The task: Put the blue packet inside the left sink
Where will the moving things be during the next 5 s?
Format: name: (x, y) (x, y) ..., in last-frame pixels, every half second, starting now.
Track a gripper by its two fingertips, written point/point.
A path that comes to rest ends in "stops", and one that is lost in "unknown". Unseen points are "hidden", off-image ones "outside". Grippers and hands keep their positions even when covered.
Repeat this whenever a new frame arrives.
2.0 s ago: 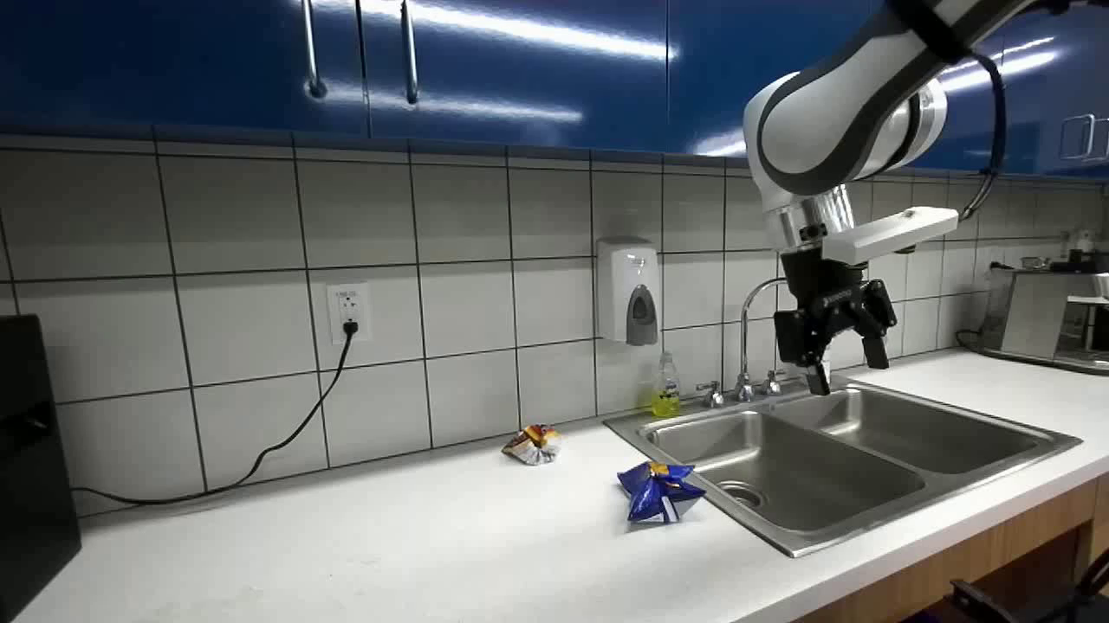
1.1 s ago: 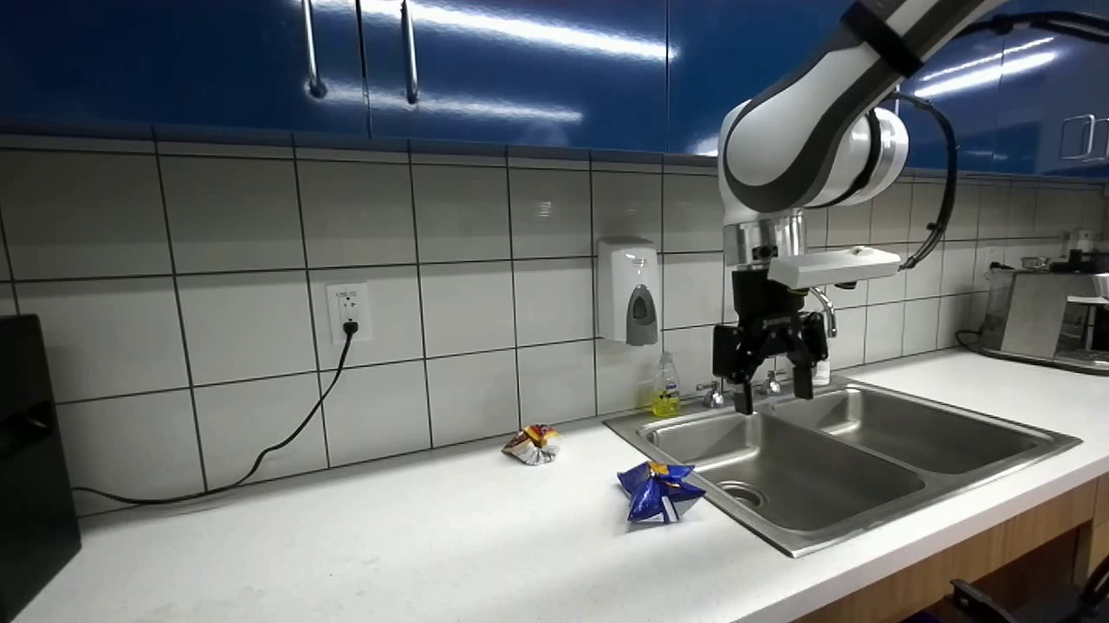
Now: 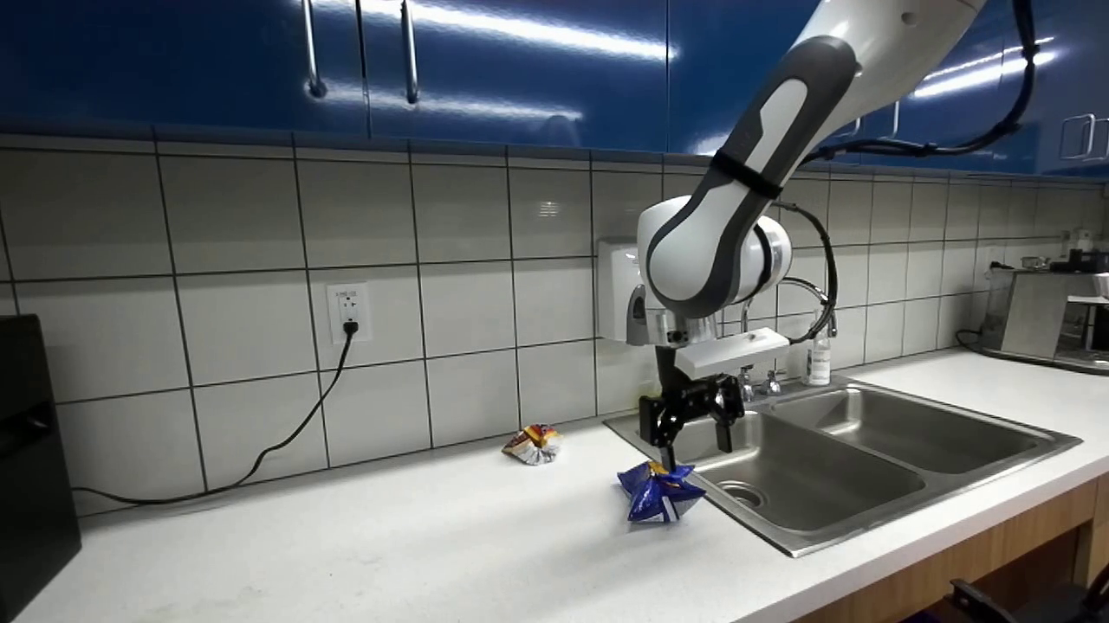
blue snack packet: (660, 491) (660, 491) (660, 491) (660, 491) (660, 491) (664, 493) (665, 491) (661, 487) (652, 464) (669, 446) (722, 436)
gripper: (721, 449)/(673, 469) (696, 455)/(647, 471) (688, 462)/(639, 476) (682, 467)/(633, 479) (682, 472)/(635, 482) (668, 481)/(650, 485) (659, 482)/(658, 483) (656, 479)/(656, 479) (646, 456)/(646, 456) (654, 436)/(653, 436) (715, 428)/(715, 429)

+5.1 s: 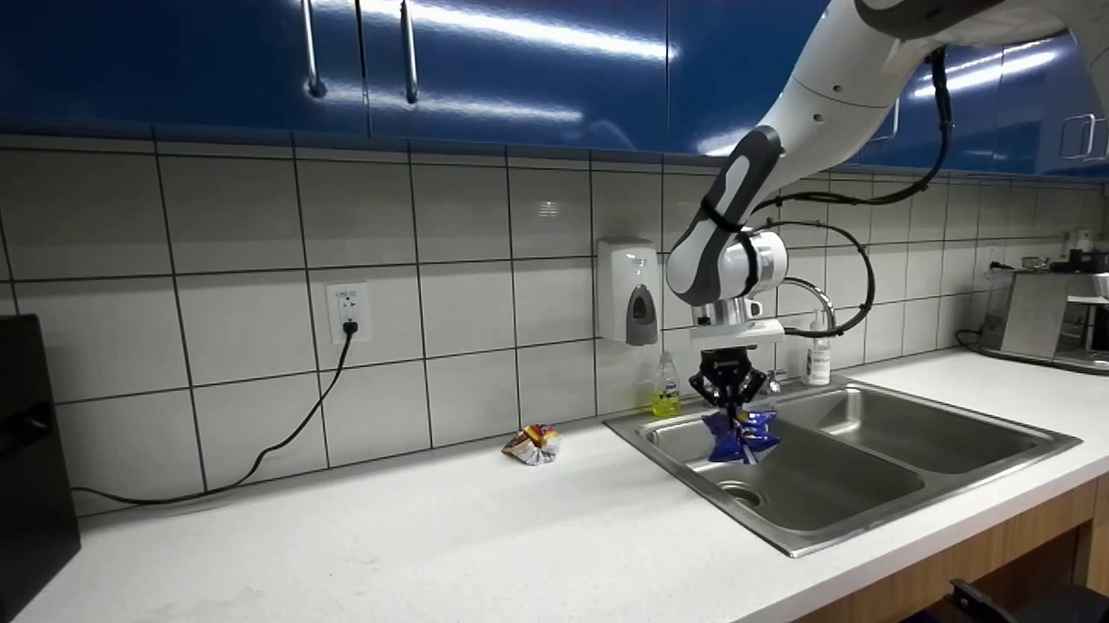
blue snack packet: (740, 434) (785, 442) (809, 474) (809, 500) stops
gripper: (733, 426)/(732, 427) (777, 432)/(777, 432) (801, 465)/(800, 465) (801, 491)/(801, 491) (802, 505)/(801, 505) (810, 502)/(788, 503) (805, 473)/(759, 475) (794, 454)/(751, 462) (801, 445)/(760, 457) (829, 446)/(789, 464) (855, 444)/(817, 466)

